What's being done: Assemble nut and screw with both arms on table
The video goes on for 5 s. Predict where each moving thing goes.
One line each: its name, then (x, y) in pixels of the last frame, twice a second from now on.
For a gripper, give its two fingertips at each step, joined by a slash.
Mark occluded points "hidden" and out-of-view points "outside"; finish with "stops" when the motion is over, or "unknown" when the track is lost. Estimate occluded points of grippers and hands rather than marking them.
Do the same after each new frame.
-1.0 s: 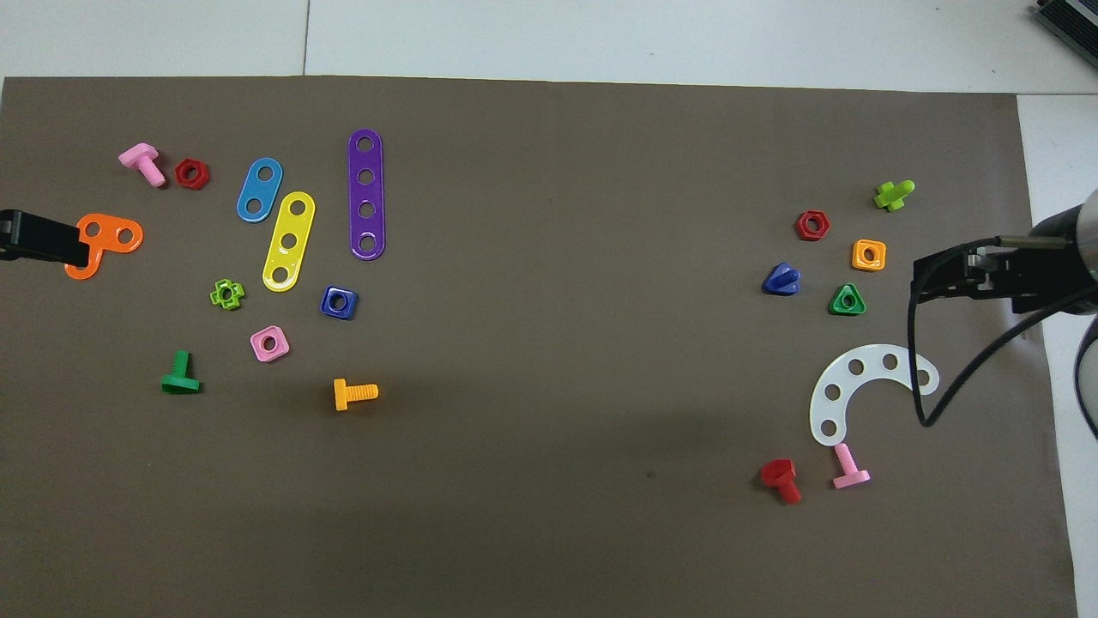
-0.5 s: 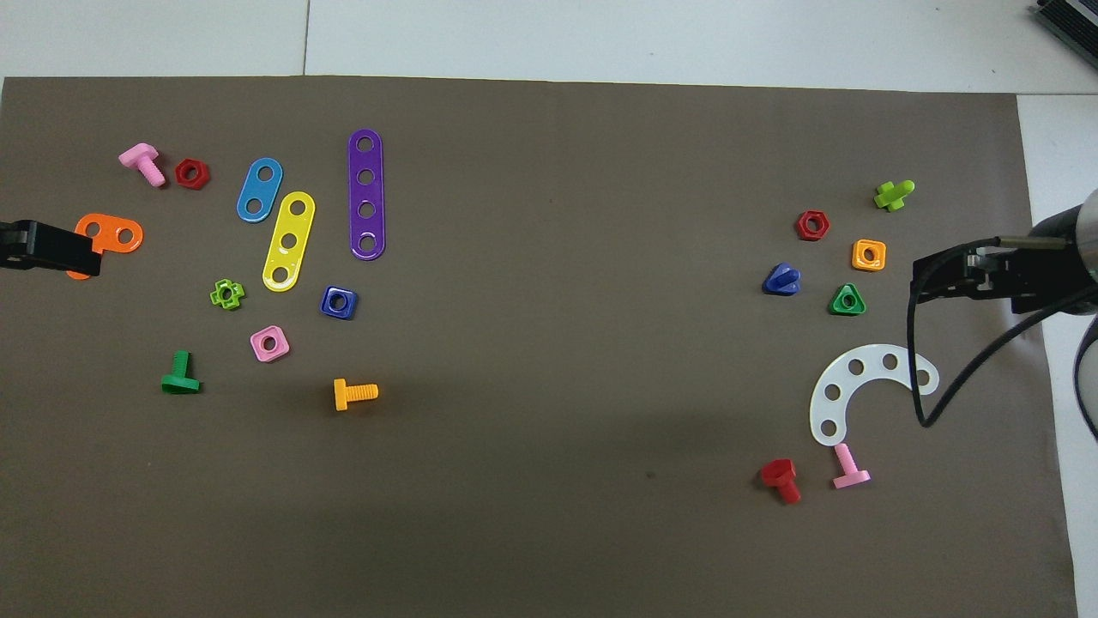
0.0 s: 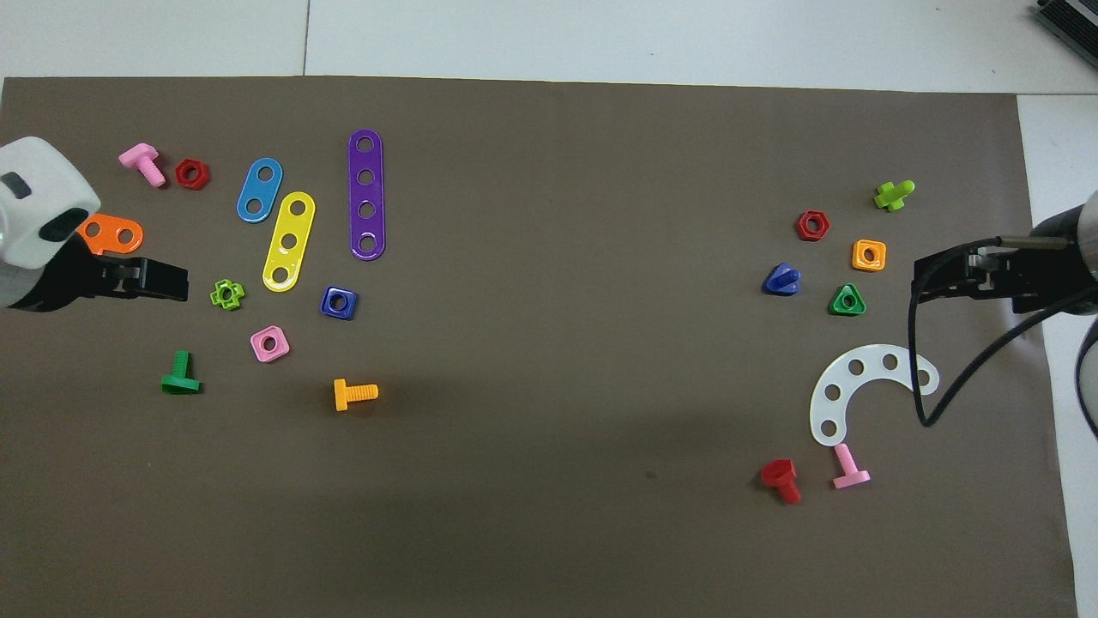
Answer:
blue square nut: (340, 304) (340, 304) (340, 304) hidden (340, 304) (343, 303) (382, 292) (412, 286) (431, 289) (449, 296) (465, 296)
blue triangular-head screw: (782, 280) (782, 280) (782, 280) (782, 280) (782, 280) (782, 280) (780, 279) (731, 282) (678, 287) hidden (556, 347)
robot's left gripper: (221, 291)/(138, 291) (312, 294)/(247, 292) (359, 309)/(302, 298) (362, 304)/(317, 292) (348, 304)/(320, 296) (350, 283)/(318, 279) (410, 281)/(377, 281) (436, 275)/(403, 278) (439, 277)/(405, 280) (466, 288)/(432, 291) (478, 283)/(445, 289)
robot's right gripper: (1014, 281)/(920, 273) (946, 255)/(865, 249) (881, 240)/(815, 235) (840, 257)/(787, 255) (808, 267)/(764, 267) (801, 268)/(773, 268) (793, 267)/(781, 267) (708, 272)/(696, 271) (596, 320)/(584, 319) (570, 339)/(558, 338) (600, 320)/(559, 312)

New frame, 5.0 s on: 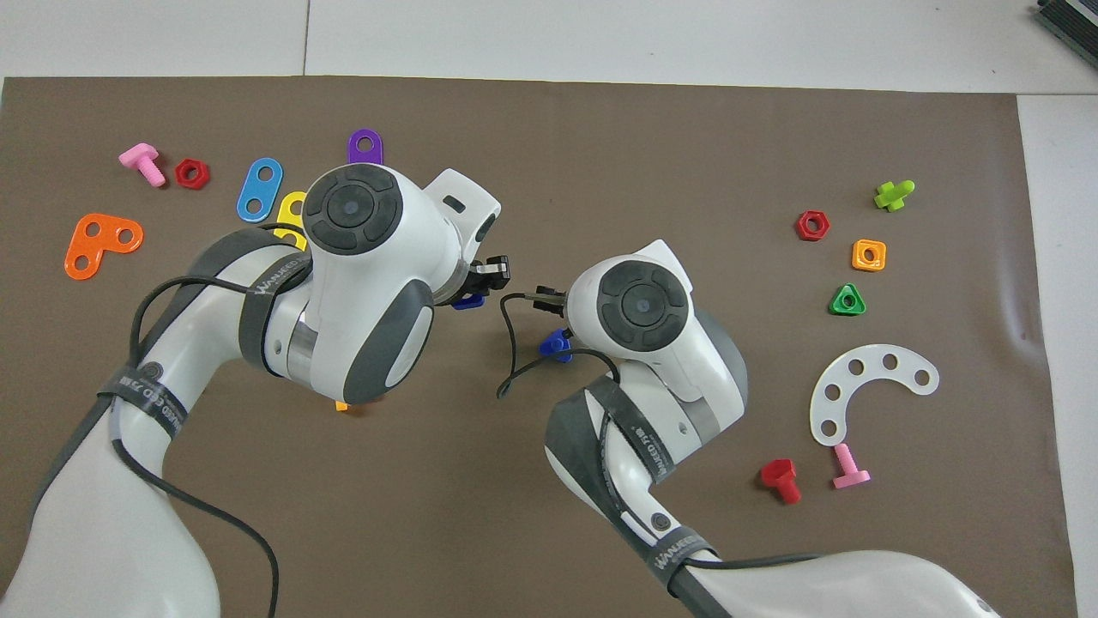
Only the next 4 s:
blue square nut: (467, 295) hidden hidden hidden hidden hidden (552, 348) stops
robot's left gripper: (481, 283)/(448, 288) (550, 315)/(519, 322) (570, 329)/(540, 335) (572, 329)/(541, 335) (567, 337)/(538, 344) (569, 334)/(531, 342) (551, 283)/(488, 301) (324, 254)/(245, 267) (114, 274)/(24, 281)
robot's right gripper: (608, 315)/(563, 306) (763, 270)/(693, 255) (914, 244)/(833, 229) (980, 243)/(888, 226) (984, 250)/(891, 237) (978, 259)/(886, 249) (979, 266)/(886, 262) (980, 270)/(887, 267) (981, 275)/(888, 274)

